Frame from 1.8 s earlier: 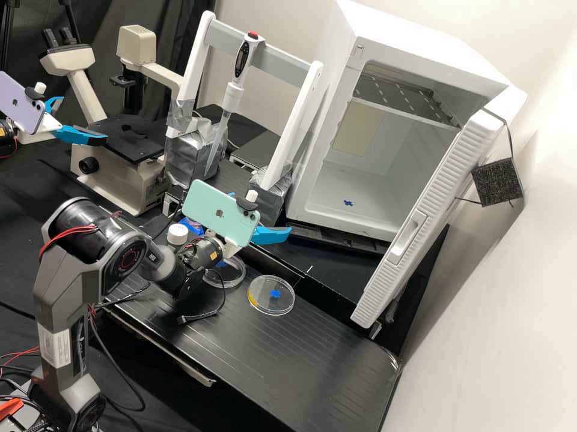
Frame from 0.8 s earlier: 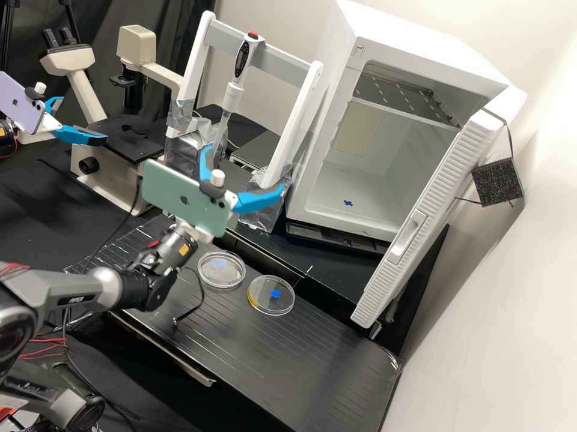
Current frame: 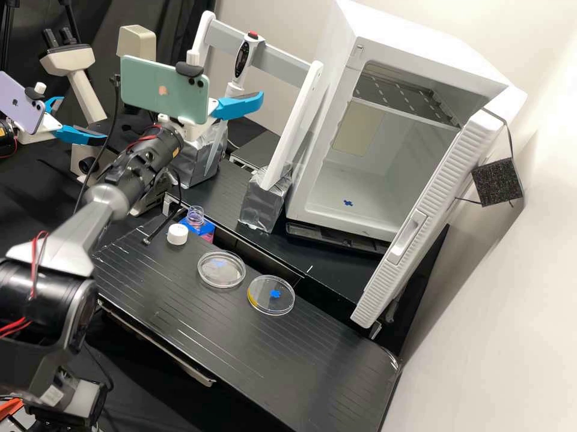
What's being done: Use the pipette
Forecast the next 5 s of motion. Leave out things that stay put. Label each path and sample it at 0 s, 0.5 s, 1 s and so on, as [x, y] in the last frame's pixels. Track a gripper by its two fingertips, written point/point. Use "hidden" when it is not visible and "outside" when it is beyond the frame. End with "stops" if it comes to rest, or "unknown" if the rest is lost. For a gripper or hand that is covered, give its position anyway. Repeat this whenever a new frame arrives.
right gripper: [262, 92]/[195, 69] [265, 90]/[202, 71] [264, 90]/[205, 72] [263, 92]/[206, 74] [259, 92]/[212, 77] [255, 93]/[220, 81] [251, 93]/[228, 86] [250, 94]/[229, 86] [248, 91]/[228, 85] [248, 89]/[228, 83] [253, 85]/[234, 78]

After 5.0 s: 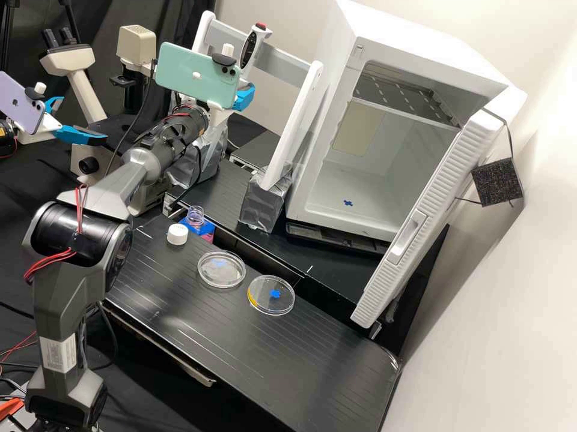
white pipette with red button: [235, 91] [237, 95] [234, 109] [231, 119] [226, 122] [225, 127] [221, 144] [219, 157] [213, 161] [211, 160] [217, 149]
right gripper: [253, 85]/[234, 78] [255, 89]/[234, 80] [253, 103]/[231, 93] [249, 113]/[227, 103] [244, 115]/[222, 106] [243, 119]/[222, 110] [239, 136]/[218, 126] [238, 149]/[216, 139] [230, 152]/[208, 143] [227, 151]/[205, 142] [235, 139]/[213, 130]

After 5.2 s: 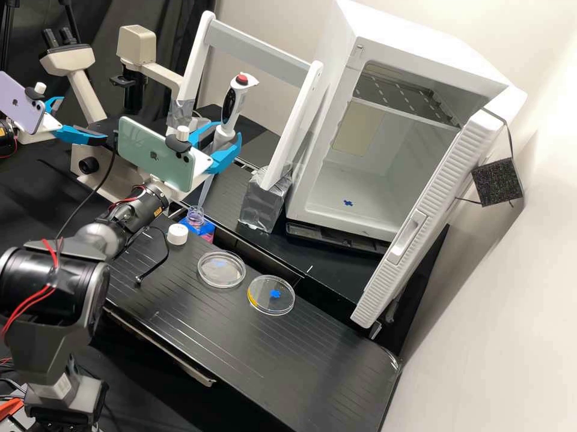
white pipette with red button: [221, 144] [225, 136] [241, 161] [240, 180] [236, 143] [232, 94] [231, 76] [232, 77] [234, 79] stops
right gripper: [240, 133]/[218, 123] [243, 126]/[220, 117] [259, 152]/[236, 142] [259, 170]/[235, 160] [255, 135]/[232, 126] [251, 87]/[228, 80] [250, 70]/[228, 63] [250, 73]/[229, 66] [251, 76]/[230, 69] [252, 78]/[231, 71] [254, 80]/[233, 73]

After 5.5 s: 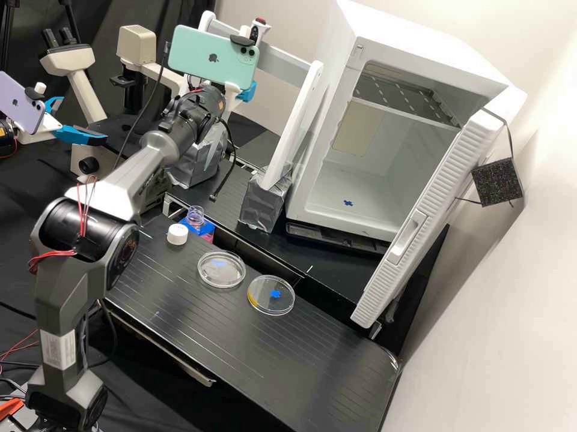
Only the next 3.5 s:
white pipette with red button: [237, 85] [234, 89] [231, 93] [233, 93] [235, 96] stops
right gripper: [255, 82]/[234, 75] [251, 86]/[231, 79] [248, 91]/[228, 84] [252, 91]/[229, 83] [256, 95]/[226, 85] [261, 98]/[219, 84] [259, 98]/[202, 79] [258, 89]/[191, 67]

